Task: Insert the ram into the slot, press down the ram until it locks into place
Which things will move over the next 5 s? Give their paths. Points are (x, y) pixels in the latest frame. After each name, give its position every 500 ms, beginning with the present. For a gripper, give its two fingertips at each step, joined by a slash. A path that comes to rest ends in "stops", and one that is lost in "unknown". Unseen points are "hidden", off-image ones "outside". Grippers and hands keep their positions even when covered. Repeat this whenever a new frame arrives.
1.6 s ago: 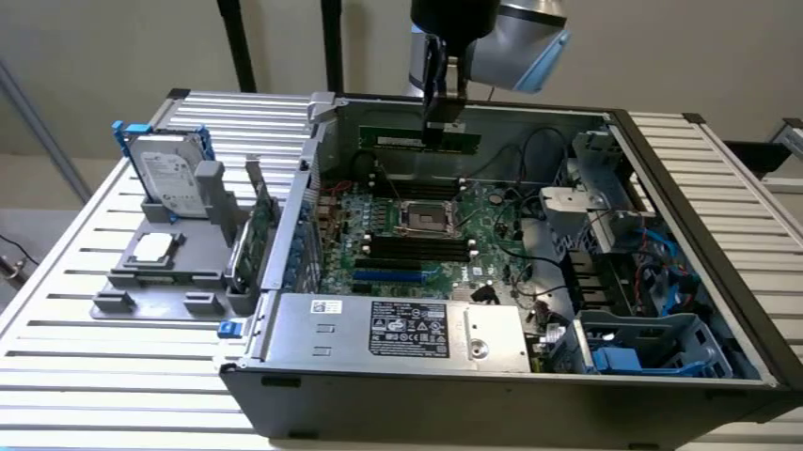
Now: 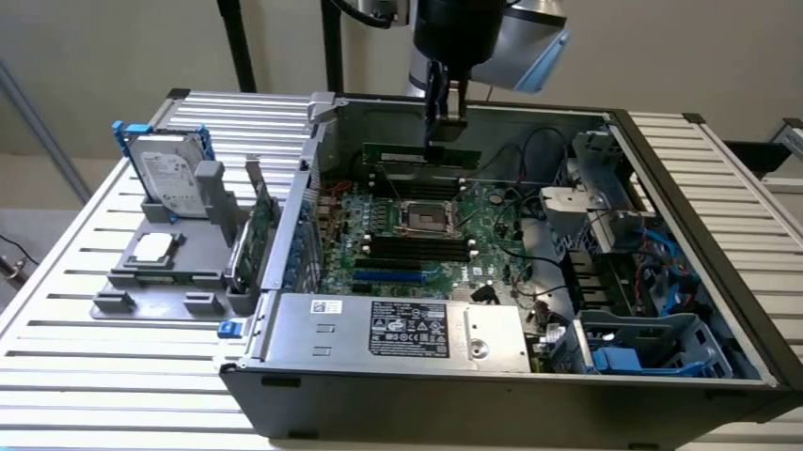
green RAM stick: (422, 157) (422, 164) (423, 171) (424, 179) (425, 185) (425, 191) (424, 197) (424, 202) (424, 208) (422, 213) (422, 218)
gripper: (436, 146)/(437, 147) (438, 153)/(438, 154) (438, 160)/(438, 161) (437, 169)/(437, 171) (437, 175)/(437, 177) (436, 181)/(437, 182) (435, 186)/(436, 188) (434, 191)/(434, 193) (433, 196)/(433, 198) (432, 202)/(432, 203) (431, 206)/(431, 208)

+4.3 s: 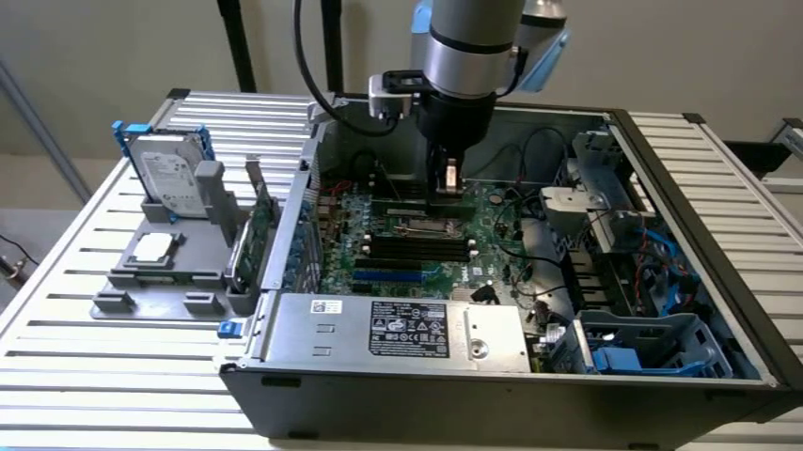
green RAM stick: (423, 212) (422, 216) (421, 221) (420, 225) (421, 228) (421, 230) (422, 232) stops
gripper: (432, 199)/(433, 201) (431, 204)/(432, 206) (430, 209)/(430, 211) (429, 213)/(429, 215) (430, 215)/(430, 217) (430, 217)/(430, 219) (430, 219)/(430, 221) stops

